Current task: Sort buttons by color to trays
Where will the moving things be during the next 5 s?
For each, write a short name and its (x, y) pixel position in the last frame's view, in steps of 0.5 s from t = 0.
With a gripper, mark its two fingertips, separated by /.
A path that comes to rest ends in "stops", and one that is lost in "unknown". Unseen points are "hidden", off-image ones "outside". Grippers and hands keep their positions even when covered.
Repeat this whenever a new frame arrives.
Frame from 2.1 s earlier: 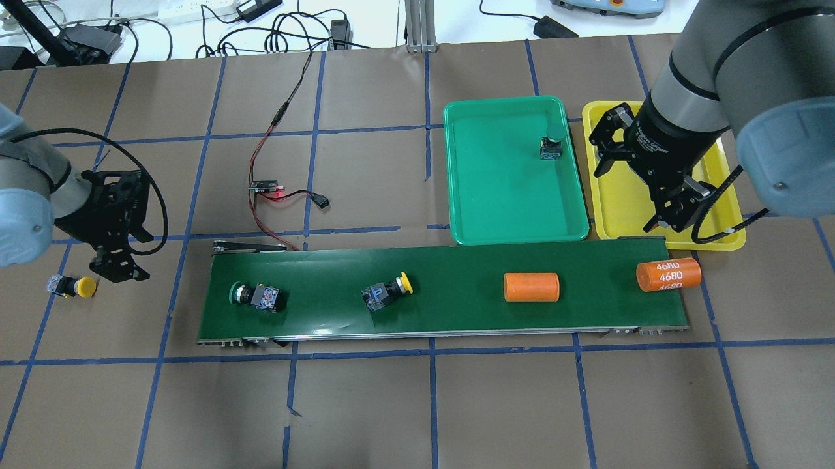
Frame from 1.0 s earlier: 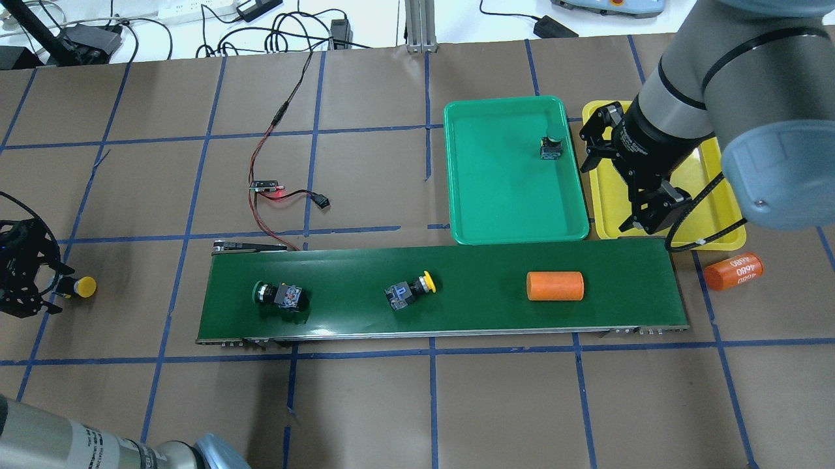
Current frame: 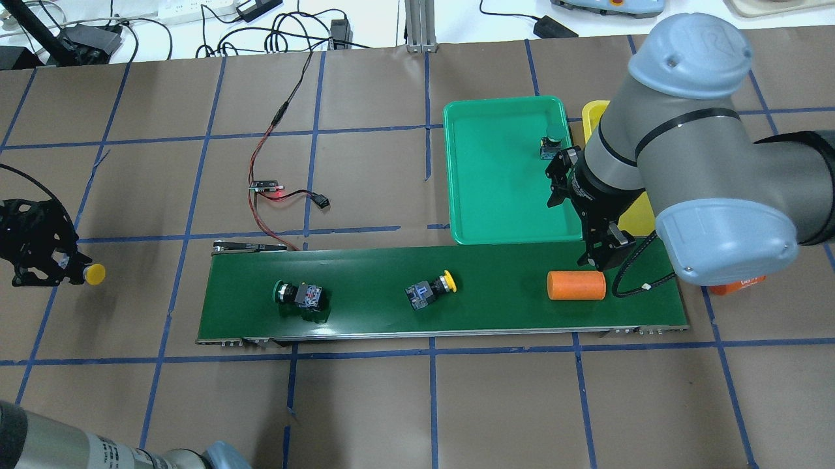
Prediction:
yellow push button: (80, 270) (106, 262) (200, 271) (233, 284) (247, 278) (256, 278) (267, 278) (277, 278) (287, 278) (297, 278) (307, 278)
green push button: (299, 296) (305, 296) (320, 294) (330, 294) (339, 294) (348, 293) (360, 293) (371, 293) (381, 292) (390, 292) (399, 292)
yellow push button: (431, 289) (437, 289) (450, 289) (461, 288) (471, 288) (481, 288) (492, 287) (502, 286) (512, 278) (525, 251) (561, 208)
plain orange cylinder: (575, 285) (582, 285) (597, 284) (607, 284) (618, 284) (629, 283) (641, 283) (652, 282) (662, 281) (674, 281) (693, 283)
robot's left gripper: (90, 265)/(82, 283) (144, 240)/(135, 258) (213, 264)/(206, 284) (235, 274)/(230, 295) (229, 253)/(224, 285) (225, 218)/(224, 250) (219, 192)/(228, 227) (200, 170)/(231, 203) (180, 161)/(239, 179) (161, 158)/(230, 158) (157, 164)/(227, 155)
robot's right gripper: (556, 205)/(583, 258) (543, 225)/(570, 276) (529, 225)/(555, 274) (528, 223)/(554, 272) (516, 236)/(542, 281) (497, 240)/(524, 284) (490, 247)/(515, 290) (489, 258)/(514, 300) (497, 268)/(510, 288) (510, 253)/(522, 269) (547, 202)/(561, 216)

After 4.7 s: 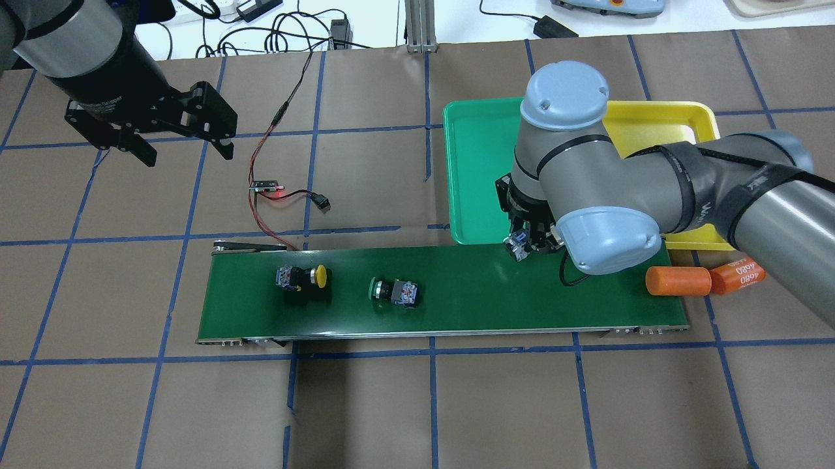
yellow push button: (301, 278) (311, 278) (320, 277) (331, 276) (344, 276) (354, 276) (365, 275) (375, 275) (385, 275) (396, 274) (407, 274)
green push button: (394, 292) (404, 291) (414, 290) (425, 290) (438, 289) (449, 289) (460, 289) (471, 288) (481, 288) (492, 288) (502, 288)
yellow push button: (530, 240) (607, 192) (663, 167) (643, 155) (612, 150) stops
plain orange cylinder: (678, 281) (714, 300) (735, 317) stops
robot's right gripper: (518, 234)/(530, 249) (591, 182)/(607, 196) (659, 158)/(676, 169) (652, 144)/(689, 167) (674, 151)/(730, 187) (677, 194)/(736, 240) (640, 214)/(682, 268) (612, 227)/(645, 281) (586, 241)/(614, 294) (571, 250)/(595, 302) (544, 249)/(566, 298)

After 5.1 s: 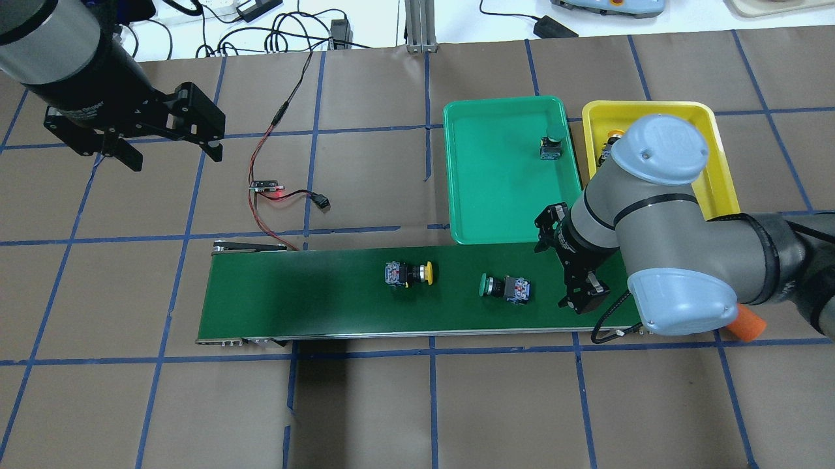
yellow push button: (410, 274) (419, 274) (429, 274) (439, 273) (449, 272) (459, 272) (469, 271) (479, 271) (488, 271) (497, 271) (509, 270)
green push button: (505, 288) (515, 287) (525, 287) (532, 275) (536, 258) (539, 189) stops
robot's left gripper: (144, 164)/(217, 154) (145, 166)/(218, 156) (145, 166)/(218, 157) (147, 167)/(220, 158) (148, 168)/(220, 159) (151, 173)/(223, 163) (152, 175)/(224, 166) (154, 175)/(225, 167) (157, 177)/(228, 168) stops
robot's right gripper: (543, 250)/(564, 299) (539, 250)/(559, 298) (536, 255)/(557, 301) (536, 263)/(553, 299) (545, 246)/(557, 265) (549, 175)/(562, 192) (538, 151)/(563, 183) (557, 164)/(593, 206) (568, 210)/(600, 257) (565, 203)/(594, 247) (551, 204)/(576, 249)

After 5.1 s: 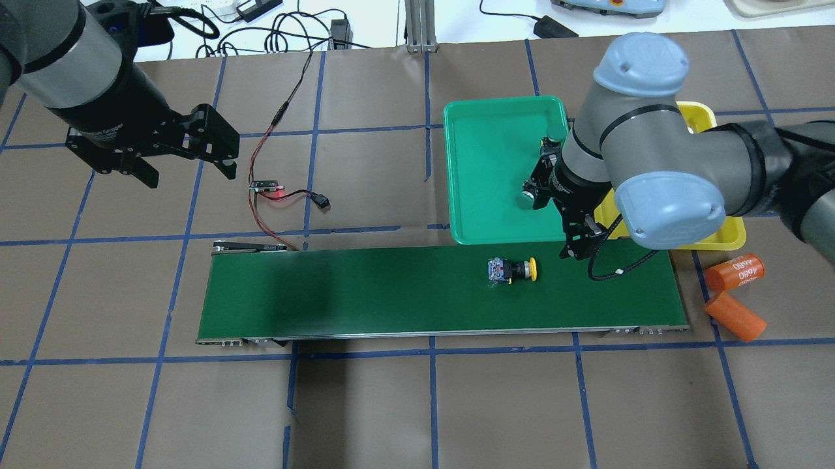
yellow push button: (513, 270) (522, 270) (531, 270) (541, 269) (546, 262) (575, 228) (646, 195) (667, 190) (666, 195) stops
robot's right gripper: (543, 207)/(567, 252) (528, 221)/(549, 268) (528, 240)/(549, 286) (529, 256)/(546, 293) (533, 258)/(543, 277) (551, 221)/(565, 239) (632, 189)/(652, 204) (664, 160)/(685, 173) (665, 157)/(688, 170) (659, 153)/(698, 175) (646, 132)/(702, 161)

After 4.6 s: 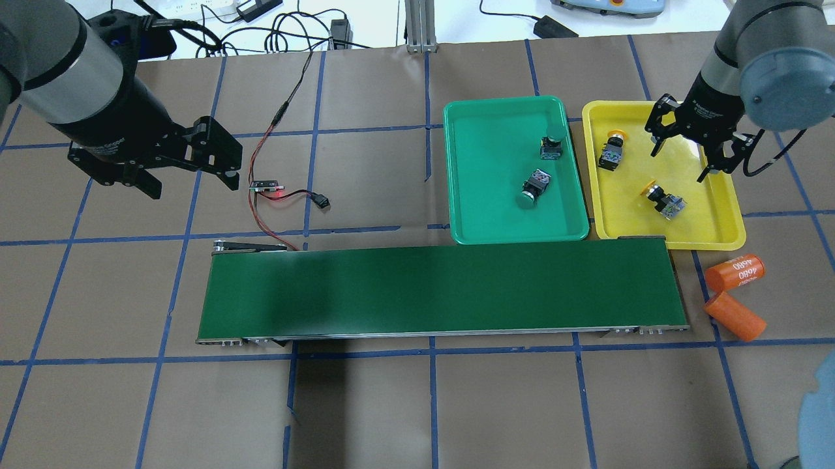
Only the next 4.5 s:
robot's left gripper: (163, 192)/(234, 183) (164, 192)/(234, 183) (163, 192)/(234, 183) (163, 192)/(234, 184) (163, 192)/(233, 183) (159, 187)/(229, 178) (146, 188)/(220, 178) (138, 201)/(212, 189) (131, 212)/(208, 201) (114, 218)/(194, 207)
robot's right gripper: (660, 152)/(700, 175) (636, 133)/(693, 162) (592, 173)/(665, 194) (624, 178)/(702, 196) (624, 199)/(703, 214) (609, 206)/(685, 216) (611, 207)/(687, 215) (617, 208)/(694, 215) (624, 208)/(703, 213) (622, 201)/(700, 206)

